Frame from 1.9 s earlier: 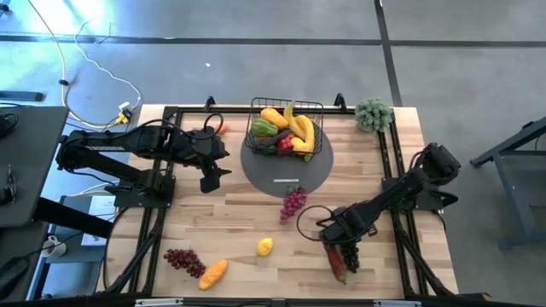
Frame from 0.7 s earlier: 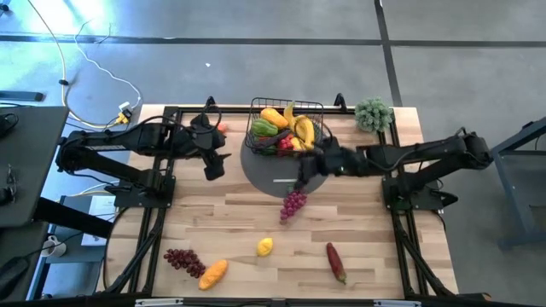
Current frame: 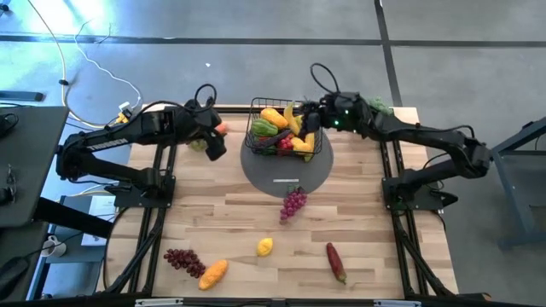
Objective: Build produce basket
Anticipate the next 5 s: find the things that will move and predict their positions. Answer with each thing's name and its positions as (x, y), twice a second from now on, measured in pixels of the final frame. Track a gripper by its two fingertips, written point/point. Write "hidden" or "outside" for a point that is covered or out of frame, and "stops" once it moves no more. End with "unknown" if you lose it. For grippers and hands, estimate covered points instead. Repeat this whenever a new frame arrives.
green grape bunch: (202, 142) (202, 142) (202, 142) (202, 142) (202, 142) (202, 142) (203, 141) (205, 139) (214, 124) (240, 101) (273, 100)
robot's left gripper: (218, 120)/(226, 133) (212, 112)/(221, 124) (205, 105)/(215, 115) (199, 110)/(209, 119) (197, 118)/(207, 126) (200, 133)/(207, 142) (201, 138)/(208, 147) (204, 143)/(205, 145) (209, 131)/(211, 132) (237, 105)/(238, 106) (280, 96)/(281, 97)
robot's right gripper: (305, 113)/(305, 113) (302, 120)/(302, 120) (305, 119)/(308, 118) (310, 109)/(316, 108) (309, 105)/(315, 104) (309, 105)/(315, 104) (309, 104)/(315, 104) (309, 104)/(315, 104) (309, 104)/(315, 104) (308, 105)/(314, 104) (311, 91)/(317, 90)

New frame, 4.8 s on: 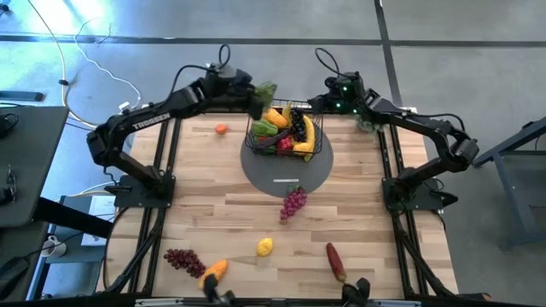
green grape bunch: (263, 96) (288, 106) (300, 119) (304, 125) (306, 126) (309, 126) stops
robot's left gripper: (267, 98)/(268, 99) (295, 103)/(296, 104) (305, 118)/(306, 119) (307, 127)/(309, 128) (306, 127)/(310, 130) (303, 119)/(310, 124) (295, 112)/(302, 118) (277, 106)/(283, 114) (247, 111)/(253, 120) (232, 128)/(238, 138) (232, 130)/(238, 141)
robot's right gripper: (307, 102)/(313, 100) (319, 80)/(327, 79) (322, 84)/(331, 82) (323, 86)/(332, 85) (325, 90)/(333, 88) (325, 92)/(333, 91) (323, 97)/(331, 95) (310, 122)/(317, 118) (303, 152)/(311, 149) (310, 187)/(318, 185) (318, 225)/(330, 222)

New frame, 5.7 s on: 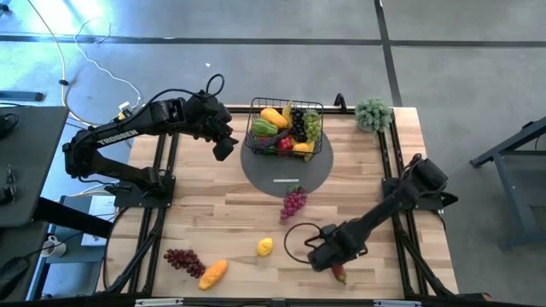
long red chili pepper: (336, 263) (324, 246) (312, 229) (300, 212) (293, 171) (285, 130) (282, 135) (279, 140) (276, 143) stops
robot's left gripper: (232, 131)/(238, 141) (232, 131)/(238, 141) (232, 131)/(237, 141) (230, 133)/(234, 143) (228, 130)/(233, 140) (226, 128)/(233, 136) (224, 126)/(233, 132) (224, 126)/(233, 132) (217, 120)/(229, 126) (210, 117)/(224, 121) (213, 121)/(223, 128)
robot's right gripper: (328, 263)/(340, 260) (332, 267)/(342, 263) (327, 256)/(329, 255) (304, 215)/(306, 215) (280, 163)/(282, 161) (282, 130)/(283, 128) (279, 139)/(279, 136) (279, 142)/(278, 133) (276, 122)/(279, 111) (281, 96)/(286, 85) (285, 89)/(291, 80)

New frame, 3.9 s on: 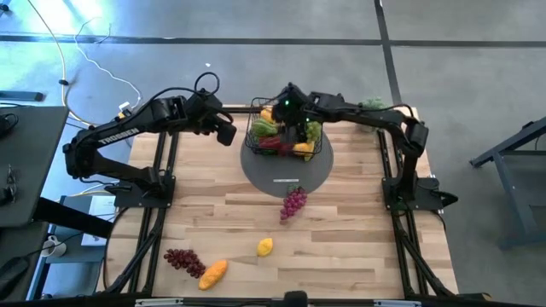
robot's left gripper: (221, 122)/(231, 128) (211, 117)/(225, 121) (211, 120)/(222, 127) (215, 123)/(224, 131) (215, 126)/(224, 133) (219, 127)/(222, 130) (223, 114)/(227, 117) (241, 117)/(244, 120) (253, 131)/(256, 134) (256, 137)/(259, 141) (256, 131)/(263, 138)
robot's right gripper: (276, 128)/(277, 117) (281, 99)/(285, 89) (284, 90)/(290, 80) (286, 87)/(293, 78) (288, 85)/(295, 77) (288, 85)/(295, 77) (291, 84)/(299, 76) (292, 84)/(300, 76) (293, 86)/(300, 77) (298, 99)/(305, 91) (294, 109)/(300, 101)

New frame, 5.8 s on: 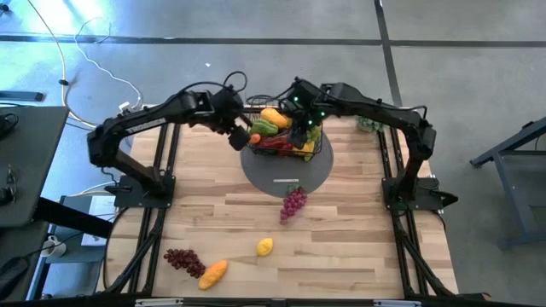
yellow lemon: (264, 246) (264, 246) (264, 246) (264, 246) (264, 246) (264, 246) (264, 246) (264, 246) (262, 231) hidden hidden
robot's left gripper: (236, 126)/(243, 134) (219, 149)/(225, 157) (213, 150)/(218, 158) stops
robot's right gripper: (288, 137)/(292, 128) (282, 166)/(285, 156) (277, 200)/(274, 187) (270, 225)/(262, 213) (269, 238)/(261, 226) (269, 249)/(258, 238) (267, 252)/(257, 241) (269, 250)/(260, 241) (268, 238)/(265, 232) (264, 204)/(264, 197) (268, 171)/(270, 165)

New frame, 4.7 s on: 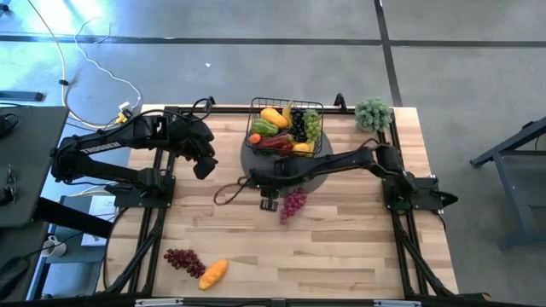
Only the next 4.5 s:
robot's left gripper: (212, 152)/(217, 161) (212, 151)/(217, 160) (212, 151)/(217, 160) (212, 154)/(218, 161) (212, 169)/(218, 176) (209, 191)/(216, 198) (205, 222)/(213, 230) (212, 245)/(219, 253) (216, 258)/(223, 267) (212, 266)/(219, 275)
robot's right gripper: (263, 191)/(264, 184) (274, 157)/(277, 151) (298, 138)/(301, 133) (303, 143)/(304, 137) (302, 144)/(305, 131) (303, 141)/(308, 127) (304, 136)/(312, 124) (304, 148)/(311, 135) (302, 157)/(309, 143) (302, 157)/(309, 144)

